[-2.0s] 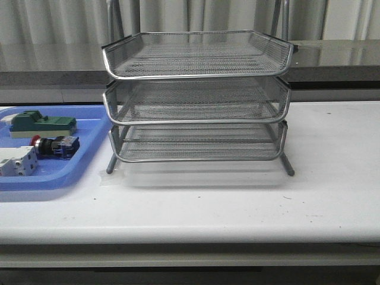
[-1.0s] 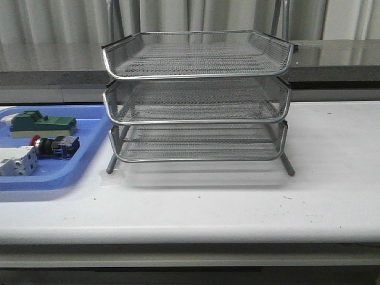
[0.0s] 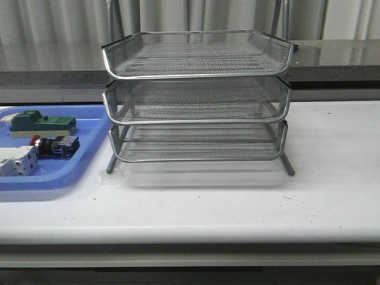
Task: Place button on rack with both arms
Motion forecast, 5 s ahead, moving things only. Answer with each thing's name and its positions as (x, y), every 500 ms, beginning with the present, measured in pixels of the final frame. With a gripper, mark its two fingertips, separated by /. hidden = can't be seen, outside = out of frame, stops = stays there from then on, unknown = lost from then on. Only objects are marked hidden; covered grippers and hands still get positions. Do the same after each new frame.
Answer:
silver mesh tray: (197, 100) (197, 100) (197, 100) (197, 100) (197, 100) (197, 100) (197, 99) (196, 106) (197, 122) (197, 129) (197, 131)
robot's right gripper: outside outside (347, 82)/outside (302, 86)/(332, 116) (272, 99)/(295, 126) (258, 104)/(279, 129) (261, 115)/(267, 124) (262, 134)/(268, 143) (283, 172)/(291, 183) (288, 177)/(309, 200) (308, 150)/(341, 177)

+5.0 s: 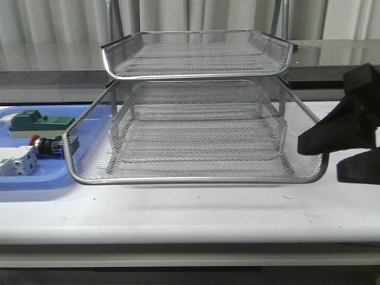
robot's right gripper: (308, 150)/(341, 177) (353, 113)/outside outside outside outside outside stops

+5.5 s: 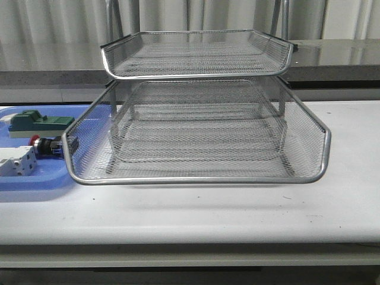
red-capped push button: (55, 147) (55, 147) (55, 147) (55, 147) (55, 147) (55, 147) (55, 131) (55, 112) (38, 46) (73, 17) (136, 17)
robot's left gripper: outside outside (33, 81)/(42, 92) (65, 124)/(67, 137) (65, 135)/(64, 148) (65, 139)/(64, 153) (66, 146)/(65, 158) (66, 114)/(66, 122) (49, 44)/(54, 52) outside outside

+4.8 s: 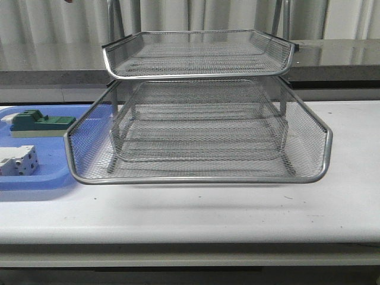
red-capped push button: (94, 0) (170, 62) (190, 116) (194, 122) (197, 131) stops
robot's left gripper: outside (203, 70)/(208, 79) (211, 112)/(215, 125) (211, 111)/(216, 126) (211, 110)/(217, 126) (204, 62)/(211, 76) outside outside outside outside outside

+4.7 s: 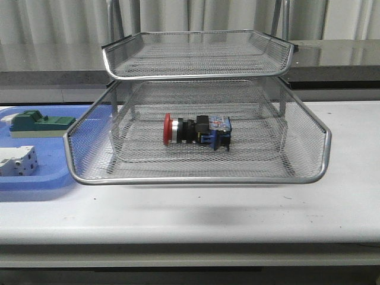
red-capped push button: (197, 131) (197, 131) (197, 131) (197, 131) (197, 131) (197, 131) (197, 129) (197, 126) (197, 112) (198, 102) (198, 102)
silver mesh tray: (197, 131) (197, 131) (197, 131) (197, 131) (197, 131) (197, 131) (197, 129) (197, 126) (197, 113) (198, 104) (198, 104)
robot's right gripper: outside outside outside outside outside (300, 137)/(300, 137) (234, 223)/(234, 223) (225, 201)/(225, 201) (214, 153)/(214, 153) (212, 152)/(212, 152) (249, 59)/(249, 59)

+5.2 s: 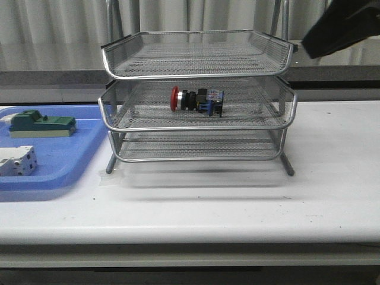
robot's right gripper: (311, 43)/(311, 43) outside outside outside outside outside outside outside stops

